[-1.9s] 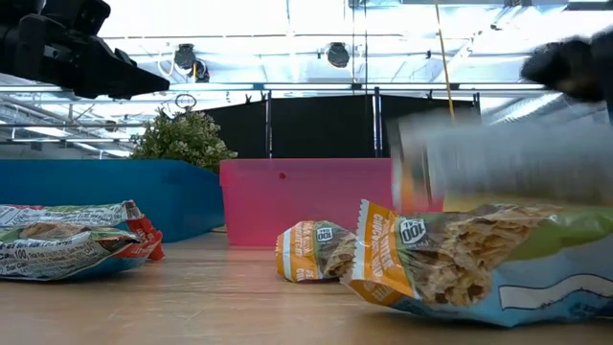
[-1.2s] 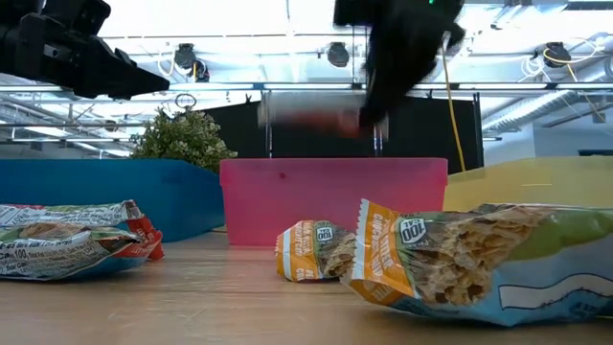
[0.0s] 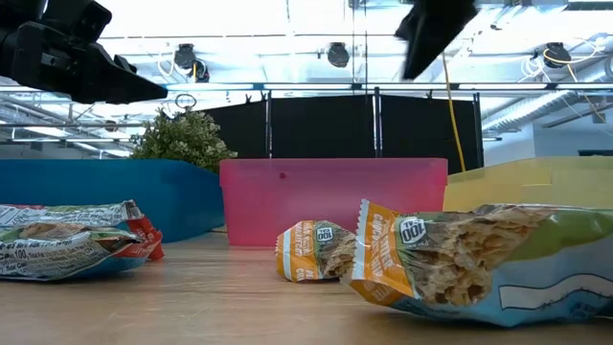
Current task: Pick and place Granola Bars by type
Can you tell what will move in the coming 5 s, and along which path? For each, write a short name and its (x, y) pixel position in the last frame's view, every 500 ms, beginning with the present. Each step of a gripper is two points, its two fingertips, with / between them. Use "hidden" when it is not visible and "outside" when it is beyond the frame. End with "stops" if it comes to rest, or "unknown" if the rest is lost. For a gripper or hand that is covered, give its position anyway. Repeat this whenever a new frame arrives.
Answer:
robot's left gripper: (165, 91)/(161, 90) (165, 91)/(162, 90) (165, 92)/(161, 90) (165, 92)/(161, 91) (165, 92)/(161, 91) (165, 92)/(161, 91) (165, 93)/(161, 92) (164, 94)/(161, 93) (162, 104)/(158, 104) stops
robot's right gripper: (408, 79)/(403, 84) outside outside outside outside outside (560, 68)/(558, 69) (506, 161)/(505, 161) (525, 212)/(524, 212) (532, 215)/(522, 213) (471, 113)/(466, 116)

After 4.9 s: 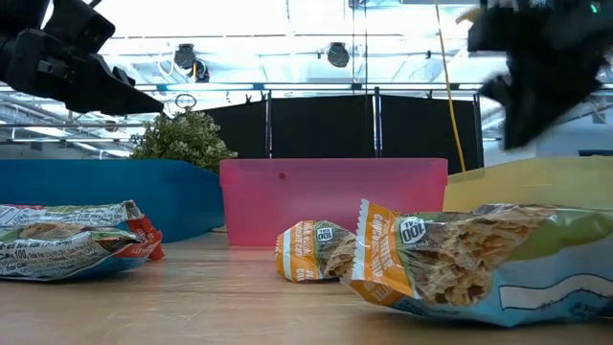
granola bar with orange ends: (508, 263) (508, 263) (508, 263) (508, 263) (508, 263) (508, 263) (508, 263) (508, 263) (508, 263) (503, 243) (457, 146)
robot's left gripper: (161, 106)/(157, 105) (161, 107)/(157, 106) (164, 96)/(160, 95) (165, 93)/(161, 91) (165, 93)/(161, 92) (173, 74)/(168, 71) outside outside outside (532, 287)/outside (575, 118)/(590, 109)
robot's right gripper: (502, 151)/(494, 152) (442, 107)/(442, 107) (459, 137)/(459, 137) (452, 189)/(443, 188) (437, 59)/(425, 62) (421, 87)/(421, 87) (426, 109)/(426, 109) (425, 102)/(425, 102) (427, 106)/(427, 106) (425, 100)/(425, 100) (424, 99)/(424, 99)

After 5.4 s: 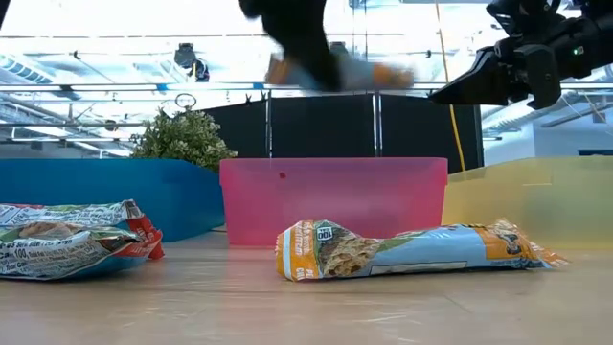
robot's left gripper: (335, 92)/(335, 93) (318, 191)/(320, 196) (245, 83)/(245, 84) (172, 86)/(172, 86) (166, 85)/(165, 85) (160, 97)/(157, 97) (154, 101)/(152, 100) (156, 100)/(150, 100) (141, 65)/(136, 63) (132, 99)/(95, 86) (146, 217)/(59, 230)
robot's right gripper: (424, 99)/(424, 99) (427, 98)/(427, 98) (426, 96)/(426, 96) (398, 70)/(398, 70) (260, 52)/(260, 52) (186, 186)/(182, 134) (141, 212)/(150, 155) (136, 138)/(149, 94) outside (385, 57)/(385, 57) (390, 99)/(390, 99)

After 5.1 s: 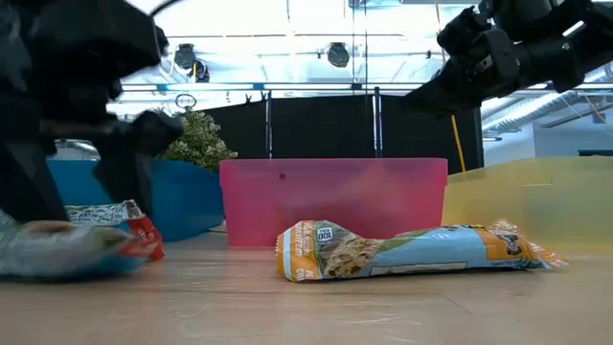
granola bar with red ends: (69, 231) (80, 146) (92, 95) (107, 155) hidden hidden hidden hidden hidden hidden hidden
robot's left gripper: (147, 232)/(65, 247) (106, 230)/(76, 230) (139, 80)/(131, 79) (132, 192)/(128, 193) (126, 194)/(102, 193) (142, 33)/(126, 18) (107, 18)/(106, 17) (135, 81)/(133, 81) (134, 73)/(131, 73) stops
robot's right gripper: (390, 103)/(390, 103) (390, 107)/(390, 107) (392, 105)/(392, 105) (393, 106)/(393, 106) (394, 109)/(394, 109) (395, 111)/(395, 111) (391, 100)/(391, 100) (395, 78)/(395, 78) (546, 85)/(545, 85) outside outside

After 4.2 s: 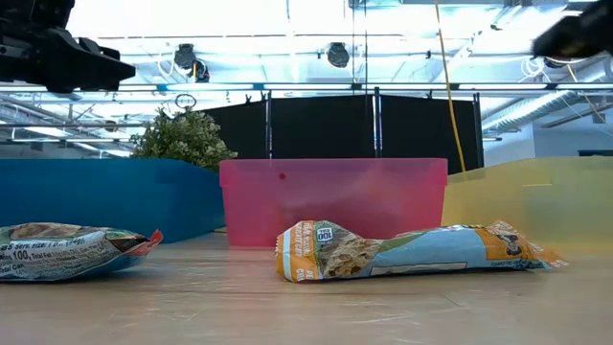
granola bar with dark ends: hidden hidden hidden hidden (567, 52) (579, 87) hidden hidden hidden hidden hidden
yellow plastic bin: (548, 203) (548, 203) (548, 203) (563, 204) (571, 205) stops
robot's left gripper: (130, 71)/(129, 71) (130, 72)/(130, 72) (131, 72)/(129, 72) (132, 71)/(128, 71) (131, 71)/(129, 71) (133, 58)/(132, 58) (134, 59)/(131, 58) (134, 59)/(131, 58) (135, 61)/(130, 59) stops
robot's right gripper: outside outside outside outside outside (588, 116)/(590, 117) (568, 149)/(566, 149) (584, 210)/(580, 209) (592, 174)/(577, 175) outside outside

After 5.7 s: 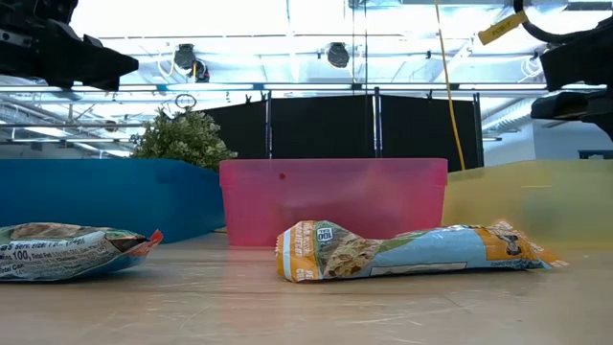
granola bar with red ends: (57, 253) (57, 253) (57, 253) (57, 253) (57, 253) (57, 253) (57, 253) (57, 253) (49, 243) (28, 218) (15, 203)
robot's left gripper: (134, 64)/(129, 62) (135, 62)/(130, 60) (134, 64)/(129, 63) (134, 64)/(129, 63) (135, 63)/(130, 62) (136, 1)/outside (149, 28)/(140, 22) (90, 130)/outside (74, 233)/outside (41, 282)/outside (39, 123)/(31, 120)
robot's right gripper: outside outside outside (477, 22)/(476, 23) (467, 45)/(467, 45) (466, 58)/(466, 58) (467, 78)/(467, 78) (466, 70)/(466, 70) stops

